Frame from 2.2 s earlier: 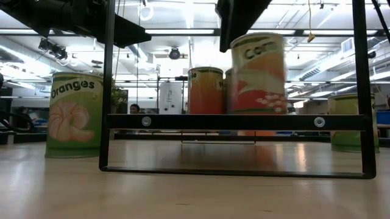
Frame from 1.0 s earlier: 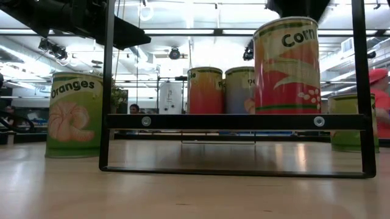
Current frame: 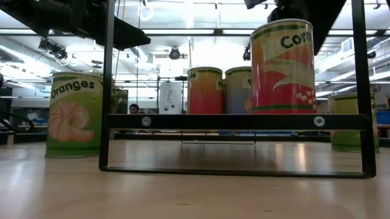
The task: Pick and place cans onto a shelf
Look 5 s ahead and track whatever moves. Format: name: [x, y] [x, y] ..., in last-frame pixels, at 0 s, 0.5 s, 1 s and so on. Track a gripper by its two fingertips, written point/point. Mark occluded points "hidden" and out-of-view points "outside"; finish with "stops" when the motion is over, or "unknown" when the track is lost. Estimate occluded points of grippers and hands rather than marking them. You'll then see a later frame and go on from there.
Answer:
red and yellow corn can: [283, 71] [272, 74] [269, 74] [269, 74] [269, 74] [269, 74] [269, 74] [269, 74] [262, 72] [251, 69] [250, 69]
yellow-green can: [353, 123] [353, 123] [353, 123] [353, 123] [355, 123] [343, 103] [321, 71] [296, 54] [271, 59] [260, 61] [262, 66]
robot's right gripper: [311, 57]/[292, 63] [304, 54]/[287, 64] [321, 51]/[304, 57] [323, 89]/[327, 91] [334, 105]/[342, 105] [348, 108]/[353, 108] [304, 54]/[310, 65] [293, 36]/[293, 49] [274, 49]/[264, 61] [262, 47]/[254, 61] [272, 44]/[263, 56]

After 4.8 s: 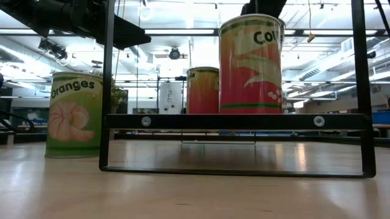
yellow-green can: [259, 60] [265, 74] [269, 83] [268, 86] [268, 86] [266, 86] [265, 86] stops
robot's left gripper: [151, 40]/[145, 33] [151, 40]/[145, 34] [151, 40]/[145, 34] [151, 40]/[145, 34] [151, 41]/[145, 34] [152, 38]/[146, 30] [135, 50]/[125, 42] [81, 73]/[66, 56] [46, 121]/[20, 114] [53, 127]/[15, 117] [84, 111]/[53, 106]
robot's right gripper: [262, 40]/[255, 53] [276, 62]/[265, 71] [271, 68]/[259, 76] [267, 50]/[257, 60] [304, 51]/[287, 56] [289, 78]/[275, 70] [281, 50]/[278, 49] [280, 62]/[275, 59] stops

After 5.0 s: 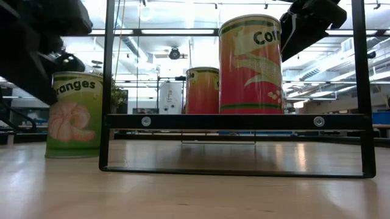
green oranges can: [76, 115] [77, 115] [93, 116] [115, 118] [114, 118] [114, 118] [125, 113] [153, 101] [181, 89] [193, 84] [195, 85]
robot's left gripper: [84, 111]/[53, 106] [91, 106]/[58, 99] [89, 113]/[63, 121] [77, 119]/[59, 120] [99, 120]/[96, 114] [115, 117]/[122, 113] [121, 99]/[123, 94] [162, 61]/[157, 44] [195, 75]/[194, 67] [198, 84]/[193, 75] [194, 75]/[192, 72]
robot's right gripper: [279, 61]/[272, 58] [278, 61]/[271, 58] [279, 61]/[272, 58] [278, 60]/[271, 58] [276, 59]/[270, 57] [276, 58]/[269, 57] [276, 58]/[269, 56] [276, 53]/[270, 52] stops

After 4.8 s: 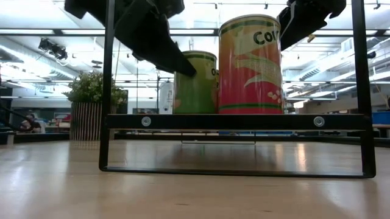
robot's left gripper: [196, 79]/[195, 75] [191, 57]/[192, 58] [188, 34]/[189, 28] [176, 54]/[173, 44] [175, 54]/[173, 45] [167, 29]/[161, 12] [146, 35]/[137, 15] [122, 46]/[113, 26] [112, 40]/[104, 21] [111, 51]/[104, 41] [111, 51]/[106, 46]
robot's right gripper: [275, 52]/[269, 52] [274, 50]/[268, 51] [276, 40]/[268, 45] [287, 69]/[275, 74] [277, 73]/[266, 77] [282, 54]/[270, 61] [295, 36]/[279, 50] [298, 16]/[280, 31] [297, 25]/[283, 39] [305, 31]/[292, 46] [306, 32]/[295, 49]

